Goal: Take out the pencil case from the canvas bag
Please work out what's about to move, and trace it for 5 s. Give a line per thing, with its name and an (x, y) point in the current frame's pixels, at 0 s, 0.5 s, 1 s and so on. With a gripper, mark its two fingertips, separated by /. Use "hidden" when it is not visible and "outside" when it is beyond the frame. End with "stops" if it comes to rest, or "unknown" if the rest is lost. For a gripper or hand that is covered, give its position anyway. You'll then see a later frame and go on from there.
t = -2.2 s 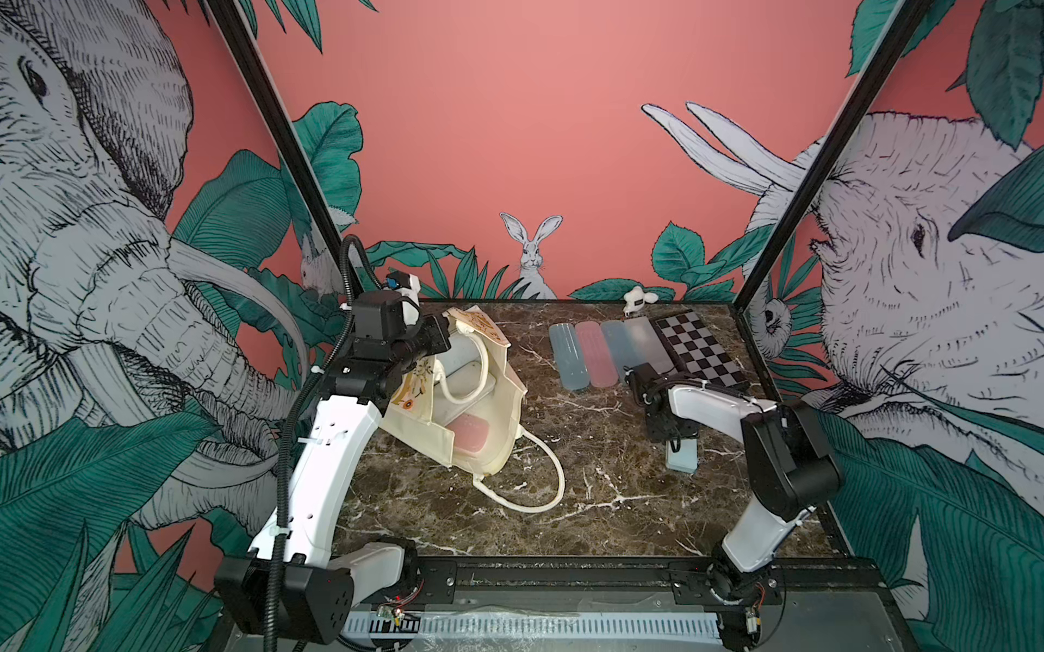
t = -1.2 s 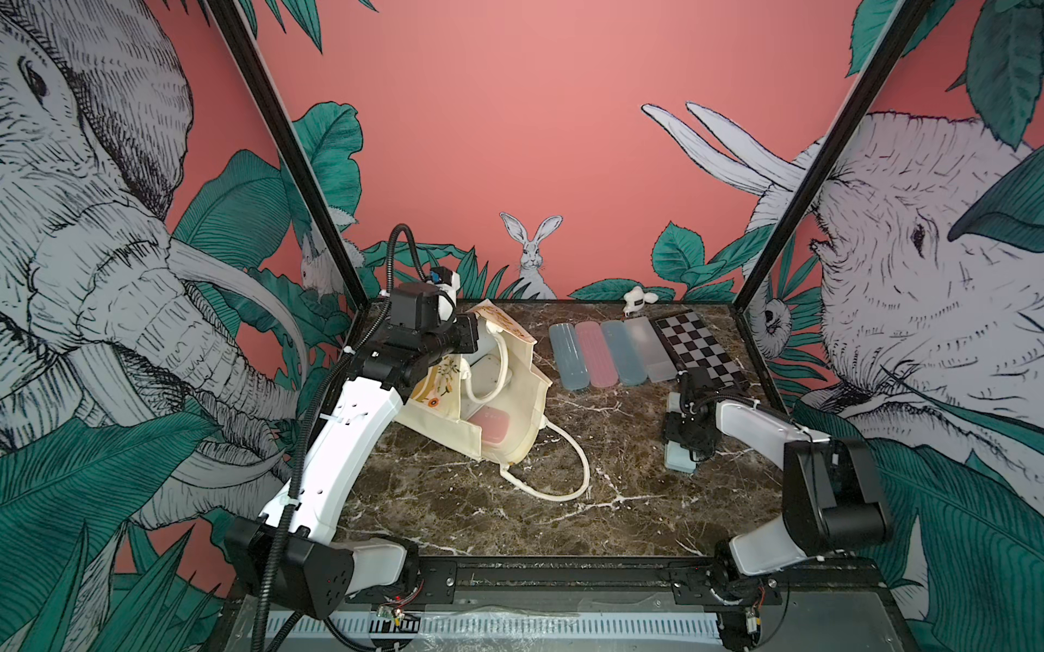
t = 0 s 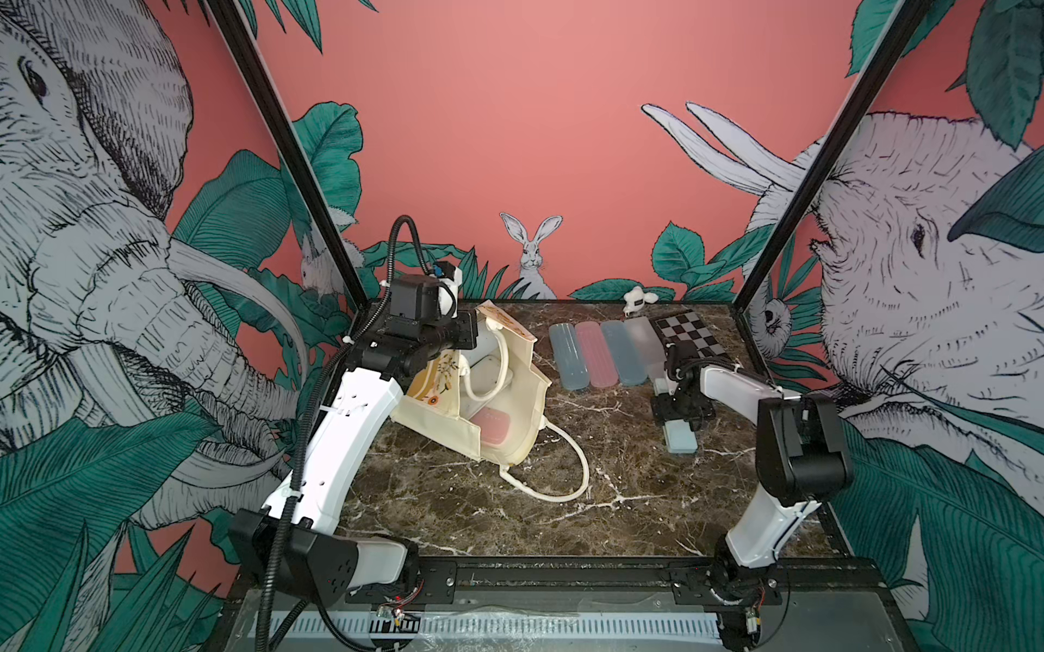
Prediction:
pink pencil case: (478, 417) (479, 418) (482, 420) (486, 424) (485, 428) (483, 435) (483, 437) (483, 437) (488, 431) (494, 426) (511, 427)
left gripper: (485, 319)/(485, 326) (486, 321)/(486, 328) (491, 324)/(490, 331) (498, 327)/(496, 334) (500, 329)/(499, 335) (501, 334)/(499, 341) (501, 336)/(499, 342) (501, 336)/(499, 342) (497, 329)/(496, 335) (492, 321)/(492, 327) (485, 313)/(485, 319)
right gripper: (656, 411)/(690, 412) (657, 406)/(674, 397) (635, 409)/(637, 393) (566, 430)/(563, 412) (509, 448)/(503, 429) (486, 458)/(496, 443) (480, 458)/(496, 443) (485, 458)/(499, 445) (497, 458)/(513, 443) (509, 458)/(526, 440) (532, 463)/(548, 443)

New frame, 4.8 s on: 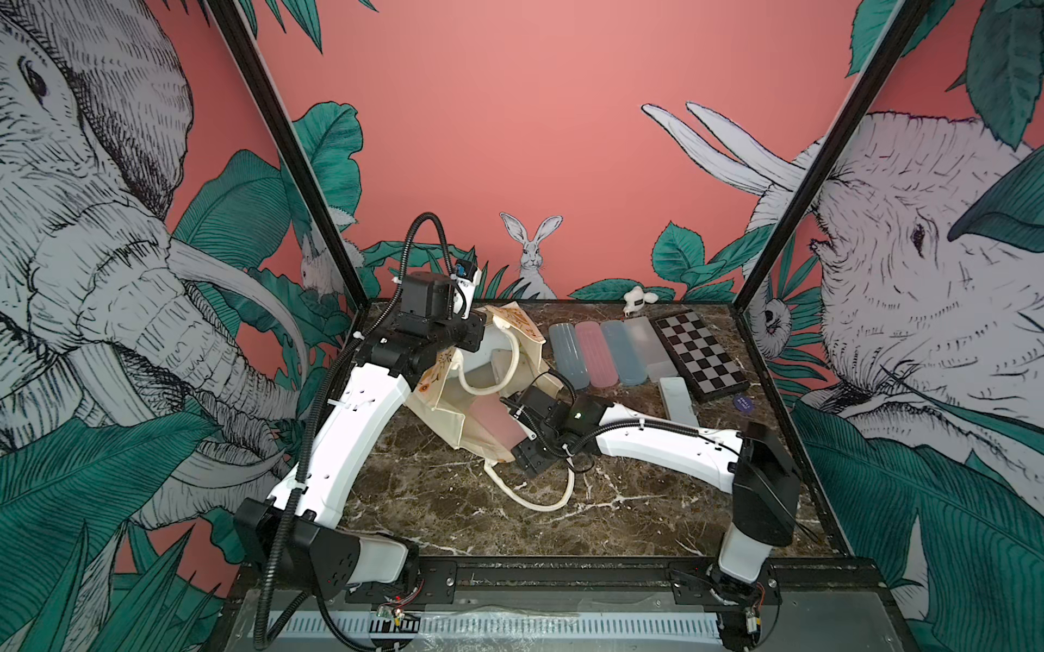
cream canvas bag: (476, 386) (468, 383) (458, 391) (456, 391) (459, 382) (463, 373) (458, 373) (451, 373) stops
pink pencil case: (498, 422) (527, 435) (574, 412) (616, 421) (637, 422) (642, 419) (644, 418) (647, 419) stops
pale grey pencil case: (476, 350) (468, 346) (454, 354) (452, 354) (455, 346) (458, 337) (453, 337) (447, 338) stops
left gripper: (489, 316)/(489, 323) (480, 313)/(480, 319) (460, 318)/(460, 324) (458, 316)/(458, 322) (463, 306)/(463, 313) (471, 298)/(471, 305) (465, 299)/(465, 305) (451, 301)/(451, 308) stops
right gripper: (516, 458)/(533, 438) (550, 471)/(566, 452) (589, 458)/(610, 443) (617, 453)/(643, 445) (631, 447)/(660, 441) (635, 438)/(664, 434) (635, 432)/(665, 427) (634, 428)/(662, 423) (629, 425)/(650, 421) stops

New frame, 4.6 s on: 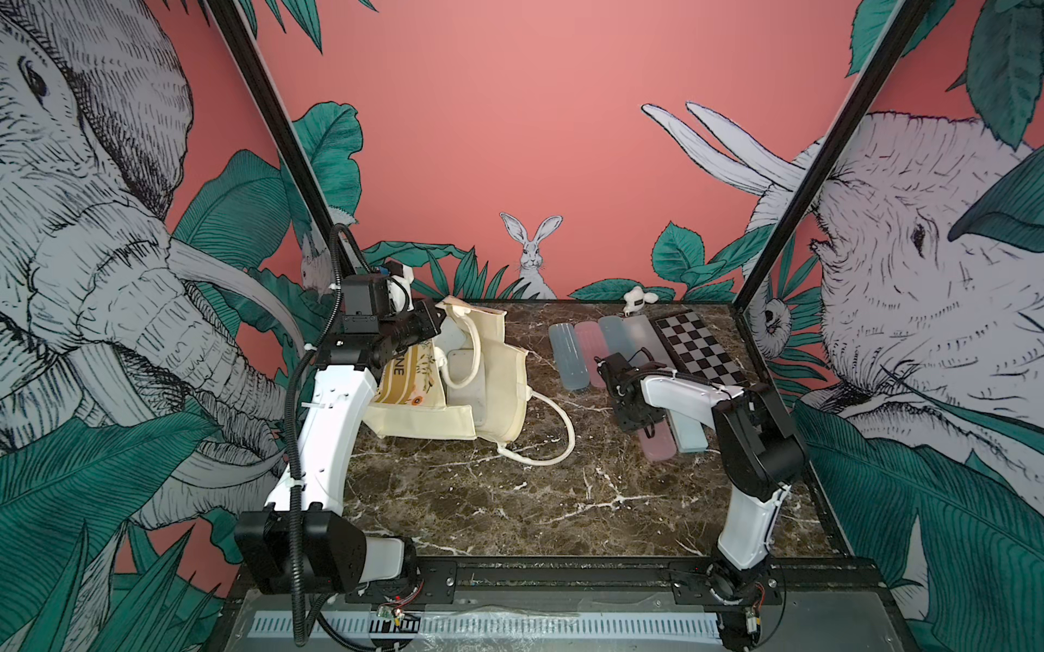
cream canvas bag: (449, 380) (449, 380) (449, 380) (463, 384) (474, 387) (479, 388) (482, 391) (486, 396) stops
frosted white pencil case: (463, 390) (463, 390) (463, 390) (477, 398) (487, 405) (493, 413) (495, 419) (498, 425) stops
pale grey pencil case: (445, 342) (445, 342) (445, 342) (465, 345) (478, 348) (487, 352) (490, 354) stops
left gripper: (447, 308)/(447, 315) (448, 309)/(448, 316) (449, 310)/(449, 316) (472, 318)/(472, 324) (488, 322)/(488, 329) (496, 326)/(495, 333) (498, 328)/(497, 335) (503, 332)/(501, 338) stops
right gripper: (625, 425)/(639, 422) (629, 428)/(643, 424) (631, 430)/(646, 425) (607, 421)/(610, 408) (562, 432)/(560, 418) (514, 439)/(509, 425) (506, 436)/(501, 420) (498, 417)/(492, 402) (491, 402)/(484, 387) stops

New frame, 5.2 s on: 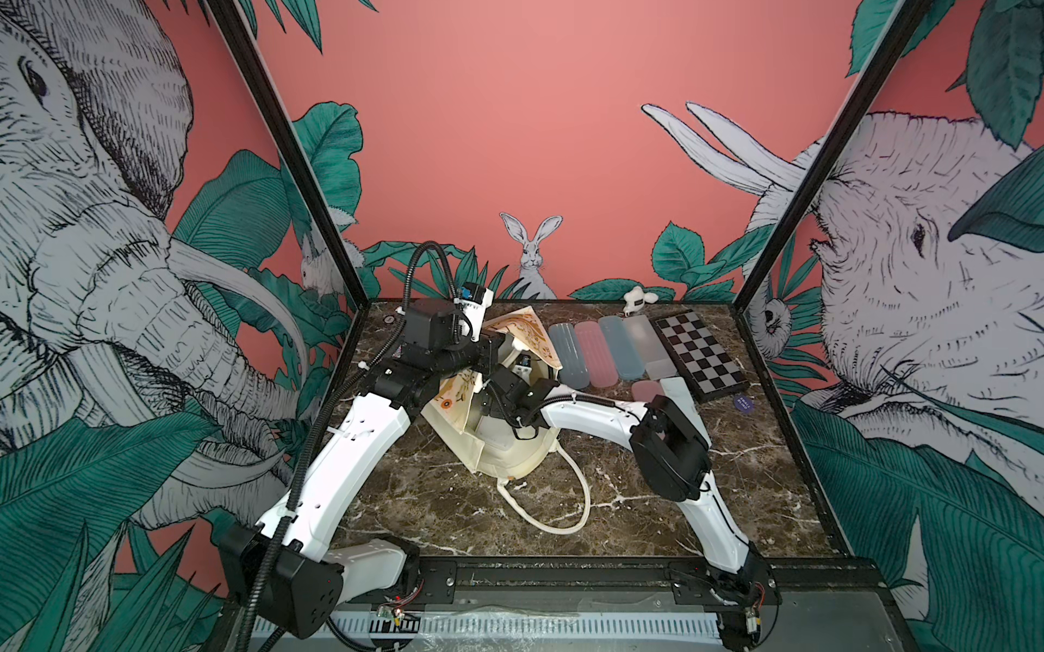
frosted white pencil case: (502, 432) (505, 430) (507, 428) (510, 427) (515, 425) (517, 425) (519, 425) (517, 424) (515, 422) (514, 419) (521, 416)
right gripper: (485, 404)/(480, 390) (487, 411)/(484, 394) (490, 417)/(488, 398) (493, 424)/(492, 403) (497, 430)/(497, 409) (502, 428)/(502, 411) (505, 426)/(505, 412) (507, 423)/(506, 412) (511, 421)/(508, 411) (516, 419)/(513, 409) (528, 421)/(524, 411)

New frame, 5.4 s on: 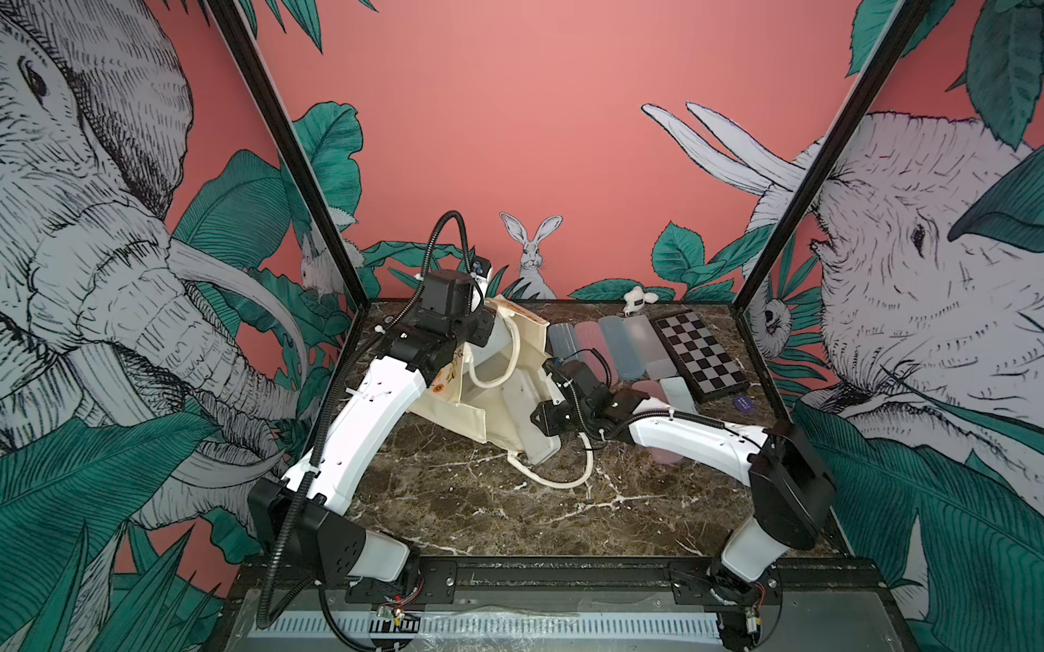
cream canvas bag: (481, 380) (480, 373) (467, 378) (442, 390) (436, 396) (434, 398) (435, 398) (437, 398) (444, 392) (450, 388) (452, 389)
frosted white pencil case: (530, 417) (553, 419) (613, 424) (620, 422) (624, 420) (626, 419) (625, 422) (624, 425) stops
pale grey pencil case: (488, 344) (478, 344) (457, 352) (427, 368) (422, 372) (421, 373) (422, 372) (425, 371) (435, 362) (444, 355) (445, 355)
left gripper: (496, 308)/(494, 315) (489, 298)/(488, 305) (471, 305)/(470, 311) (434, 311)/(434, 318) (425, 320)/(425, 327) (423, 323)/(423, 329) (424, 322)/(424, 329) (426, 321)/(426, 328) (438, 321)/(438, 328) (447, 321)/(447, 328) (450, 322)/(450, 328)
right gripper: (535, 424)/(532, 414) (559, 430)/(555, 421) (608, 438)/(615, 427) (589, 414)/(597, 407) (558, 408)/(557, 397) (545, 409)/(542, 397) (548, 407)/(545, 395) (553, 404)/(549, 391) (557, 387)/(554, 374) (562, 375)/(559, 362) (580, 383)/(576, 370)

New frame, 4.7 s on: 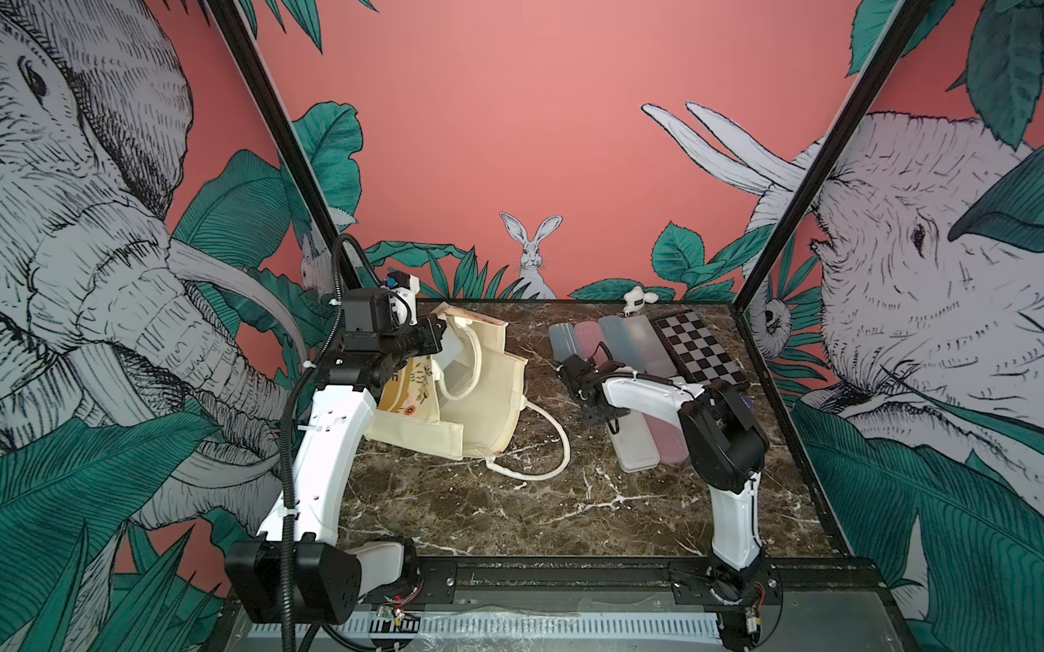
cream canvas bag: (450, 388) (454, 390) (472, 394) (479, 396) (480, 398) (481, 402) stops
pale grey pencil case: (444, 355) (447, 355) (476, 358) (489, 361) (492, 361) (494, 364) hidden hidden hidden (502, 368) (502, 369)
left gripper: (447, 321)/(447, 328) (452, 323)/(452, 329) (482, 323)/(480, 329) (493, 323)/(492, 330) (494, 329)/(493, 335) (497, 333)/(495, 340) stops
right gripper: (564, 377)/(561, 363) (594, 390)/(589, 375) (544, 427)/(541, 410) (504, 438)/(499, 422) (500, 428)/(498, 411) (491, 409)/(491, 393) (489, 399)/(491, 383) (491, 399)/(494, 383) (494, 400)/(497, 385) (496, 401)/(501, 386) (504, 408)/(506, 395)

